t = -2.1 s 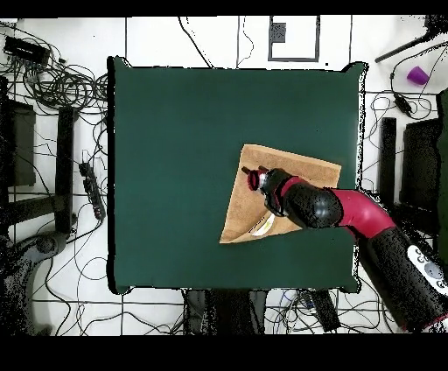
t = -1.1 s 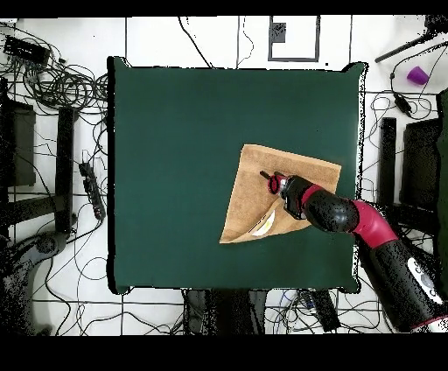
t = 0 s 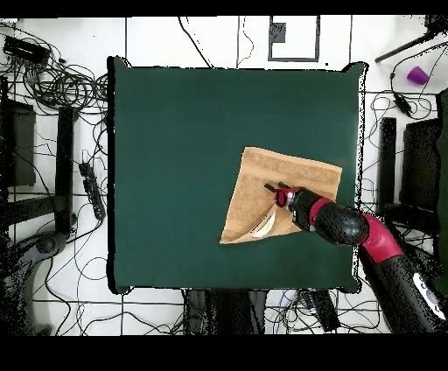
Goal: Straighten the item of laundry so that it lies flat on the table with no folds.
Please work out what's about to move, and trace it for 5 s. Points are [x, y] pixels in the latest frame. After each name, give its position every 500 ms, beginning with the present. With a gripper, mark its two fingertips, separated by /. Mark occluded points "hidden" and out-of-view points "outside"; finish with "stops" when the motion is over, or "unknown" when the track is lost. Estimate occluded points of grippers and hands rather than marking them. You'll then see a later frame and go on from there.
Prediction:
tan towel: [277, 195] [281, 200] [283, 203] [275, 197] [262, 177] [254, 162] [251, 156] stops
gripper: [268, 185]/[278, 185] [274, 196]/[283, 194] [275, 199]/[284, 197] [264, 187]/[274, 185] [249, 167]/[259, 164] [235, 147]/[245, 145] [232, 143]/[242, 141] [233, 157]/[244, 154] [246, 166]/[256, 163] [247, 167]/[256, 165] [240, 168]/[248, 165]

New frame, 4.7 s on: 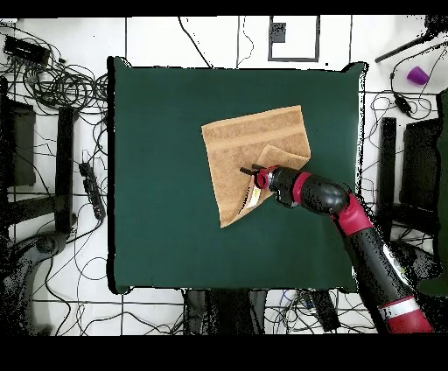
gripper: [241, 169]/[250, 166] [240, 169]/[249, 166] [251, 173]/[260, 169] [247, 172]/[257, 167] [232, 167]/[242, 161] [226, 171]/[236, 166] [222, 180]/[232, 175] [227, 186]/[236, 181] [234, 186]/[244, 182] [238, 192]/[248, 187] [237, 194]/[247, 189]

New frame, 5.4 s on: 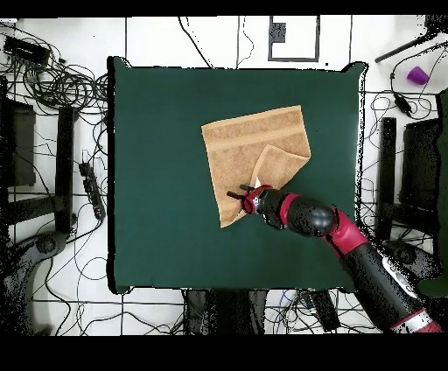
tan towel: [251, 156] [251, 156] [251, 156] [251, 156] [252, 157] [252, 158] [252, 159] [254, 160] [258, 162] [262, 165] [262, 166]
gripper: [229, 192]/[238, 187] [212, 190]/[221, 185] [206, 193]/[214, 188] [210, 194]/[218, 190] [216, 202]/[224, 197] [222, 208]/[229, 203] [226, 214]/[232, 207] [238, 219]/[245, 211] [256, 221]/[262, 214] [266, 222]/[272, 214] [285, 234]/[292, 227]

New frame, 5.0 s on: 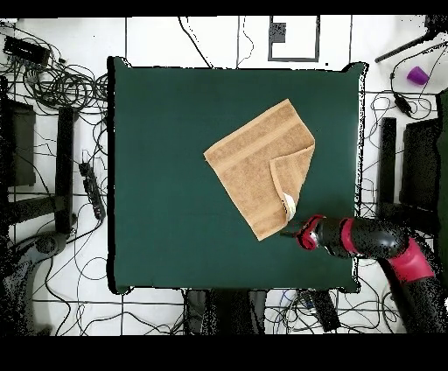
gripper: [284, 233]/[291, 226] [326, 260]/[332, 252] [315, 228]/[323, 220] [258, 186]/[267, 179] [232, 186]/[240, 178] [234, 174]/[241, 168] [256, 181]/[261, 176] [287, 166]/[292, 161] [283, 153]/[288, 149] [273, 147]/[279, 143] [270, 148]/[275, 144]

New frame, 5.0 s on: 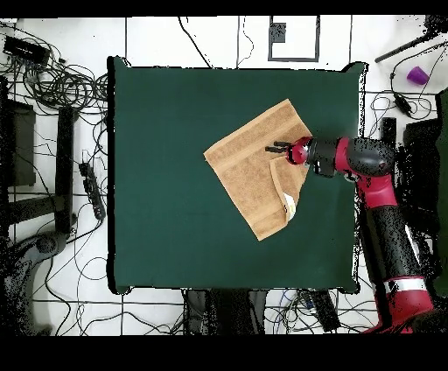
gripper: [270, 147]/[276, 144] [274, 149]/[279, 146] [271, 148]/[276, 145] [267, 151]/[271, 147] [288, 158]/[293, 154] [317, 174]/[321, 169] [312, 176]/[316, 171] [297, 174]/[301, 169] [288, 174]/[292, 169] [283, 173]/[286, 169] [279, 165]/[283, 160]

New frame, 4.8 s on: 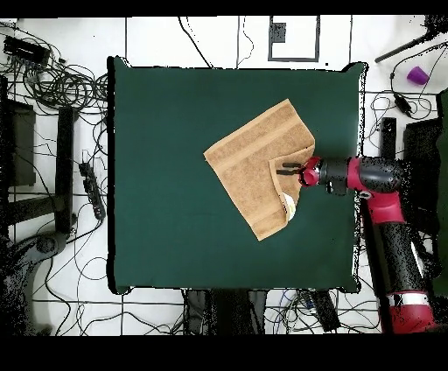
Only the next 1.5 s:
gripper: [280, 170]/[284, 165] [276, 157]/[281, 151] [273, 150]/[278, 144] [275, 155]/[280, 150]

